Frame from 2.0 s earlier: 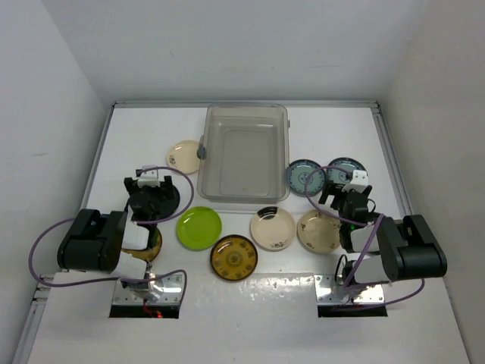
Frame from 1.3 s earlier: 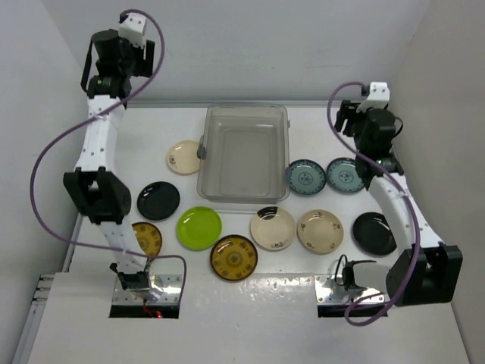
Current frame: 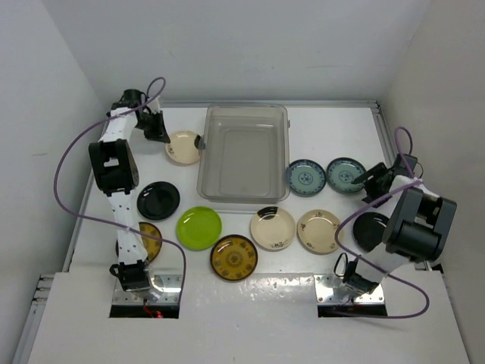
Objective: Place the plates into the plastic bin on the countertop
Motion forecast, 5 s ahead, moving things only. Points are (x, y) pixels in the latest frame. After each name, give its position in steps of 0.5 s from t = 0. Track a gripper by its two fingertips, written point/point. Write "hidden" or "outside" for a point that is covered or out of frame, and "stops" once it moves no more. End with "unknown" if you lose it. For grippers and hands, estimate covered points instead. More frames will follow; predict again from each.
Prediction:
cream plate with dark patch: (185, 147) (207, 153) (228, 158) (246, 162) stops
blue patterned plate: (346, 175) (328, 159) (309, 142) (281, 133) (249, 161) (246, 162) (246, 162) (246, 162) (246, 162) hidden hidden
black plate: (158, 200) (158, 200) (158, 200) (158, 200) (158, 200) (159, 200) (163, 192) (160, 119) (239, 145) (247, 160) (247, 162)
blue patterned plate: (305, 177) (305, 177) (305, 177) (305, 177) (305, 177) (305, 177) (305, 177) (306, 176) (313, 175) (328, 143) (262, 145)
robot's left gripper: (169, 141)/(169, 141) (164, 80)/(164, 80) (238, 145)/(238, 145) (222, 131)/(236, 137) (138, 125)/(157, 127) (140, 186)/(156, 186) (148, 193)/(148, 193) (145, 103)/(145, 103) (232, 133)/(232, 133) (225, 143)/(240, 151) (141, 87)/(165, 92)
robot's right gripper: (354, 184)/(363, 198) (360, 184)/(360, 184) (373, 157)/(373, 157) (295, 134)/(295, 134) (267, 159)/(268, 159) (254, 154)/(272, 155) (324, 145)/(338, 155) (320, 184)/(324, 188) (329, 183)/(329, 183) (347, 157)/(347, 157) (274, 136)/(274, 136)

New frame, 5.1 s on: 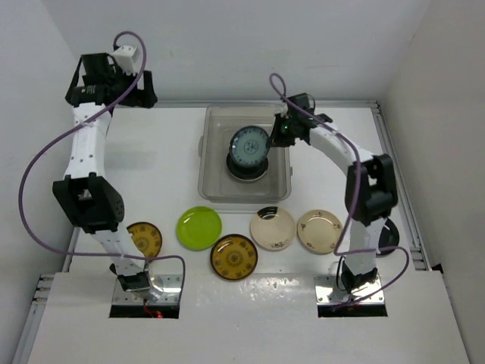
blue patterned plate: (250, 146) (250, 163) (250, 163) (250, 163) (250, 163) (249, 162) hidden hidden hidden hidden hidden
yellow patterned plate: (139, 243) (139, 243) (139, 243) (132, 190) (219, 127) (244, 155) (246, 162) stops
black plate: (375, 234) (375, 234) (375, 234) (375, 234) (375, 234) (375, 234) (375, 234) (372, 214) (320, 137) (249, 151) (246, 161)
robot's left gripper: (134, 95)/(158, 100) (136, 202)/(153, 210) (123, 235)/(136, 242) (119, 193)/(119, 193) (192, 108)/(192, 108) (232, 148)/(234, 148) (220, 140)/(234, 146) (210, 123)/(225, 129) (161, 114)/(178, 117) (129, 135)/(147, 135) (132, 142)/(149, 142)
robot's right gripper: (270, 144)/(270, 144) (255, 151)/(275, 153) (258, 145)/(279, 144) (290, 149)/(305, 152) (378, 201)/(387, 226) (383, 230)/(388, 257) (370, 237)/(375, 260) (378, 233)/(378, 233) (357, 141)/(357, 141) (269, 145)/(269, 145) (263, 149)/(285, 152)

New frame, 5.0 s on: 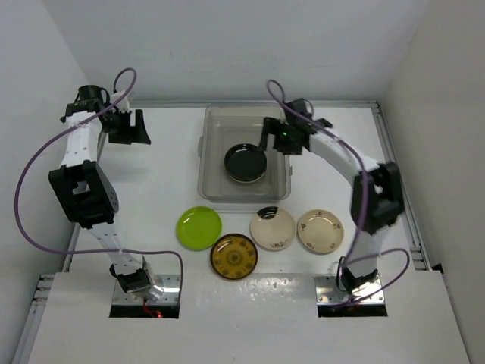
beige floral plate: (320, 231) (320, 231) (326, 190) (300, 145) (251, 157) (246, 160) (244, 160) stops
green plate: (199, 227) (199, 227) (199, 227) (199, 227) (199, 227) (199, 227) (182, 206) (154, 172) (186, 119) (230, 145) (241, 158)
robot's left gripper: (132, 142)/(149, 142) (131, 134)/(149, 135) (132, 135)/(149, 135) (136, 149)/(153, 149) (155, 180)/(170, 180) (176, 210)/(186, 217) (185, 222)/(185, 222) (143, 164)/(143, 164) (164, 107)/(164, 107) (221, 142)/(221, 142) (217, 141)/(227, 147)
robot's right gripper: (263, 149)/(285, 153) (335, 231)/(348, 250) (352, 227)/(352, 227) (306, 128)/(306, 128) (260, 157)/(269, 160) (275, 159)/(295, 162) (304, 162)/(326, 168) (308, 166)/(328, 173) (288, 175)/(303, 180) (277, 161)/(286, 165) (279, 154)/(280, 154)

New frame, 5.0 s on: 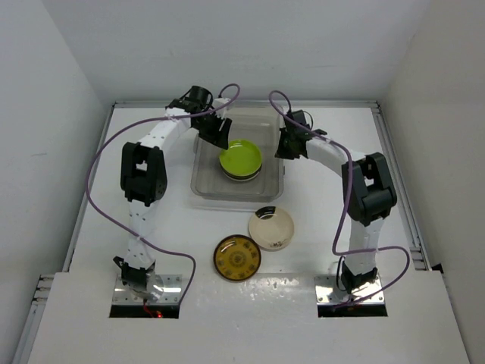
cream plate with dark patch: (271, 228) (271, 228) (271, 228) (269, 227) (270, 204) (238, 149) (239, 154) stops
yellow patterned plate: (237, 258) (237, 258) (237, 258) (236, 258) (234, 258) (234, 258) (234, 258) (234, 258) (227, 246) (217, 214) (239, 158)
robot's left gripper: (218, 142)/(227, 147) (207, 120)/(219, 127) (145, 116)/(162, 121) (137, 131)/(155, 134) (126, 128)/(145, 130) (120, 131)/(139, 132) (117, 133)/(136, 134) (123, 140)/(141, 141) (122, 143)/(141, 145) (120, 144)/(139, 145) (113, 138)/(133, 139)
robot's right gripper: (279, 155)/(280, 155) (270, 146)/(289, 149) (294, 182)/(309, 186) (288, 226)/(290, 226) (289, 188)/(289, 188) (257, 138)/(257, 138) (247, 145)/(268, 146) (247, 232)/(262, 224) (251, 250)/(252, 250) (231, 178)/(231, 178) (260, 140)/(260, 140)

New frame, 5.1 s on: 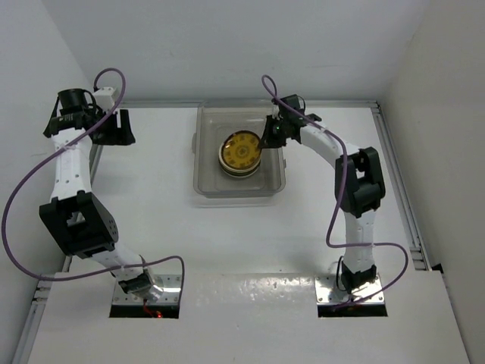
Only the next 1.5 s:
robot's right gripper: (260, 145)/(261, 145) (258, 122)/(280, 124) (370, 140)/(397, 156) (365, 169)/(391, 186)

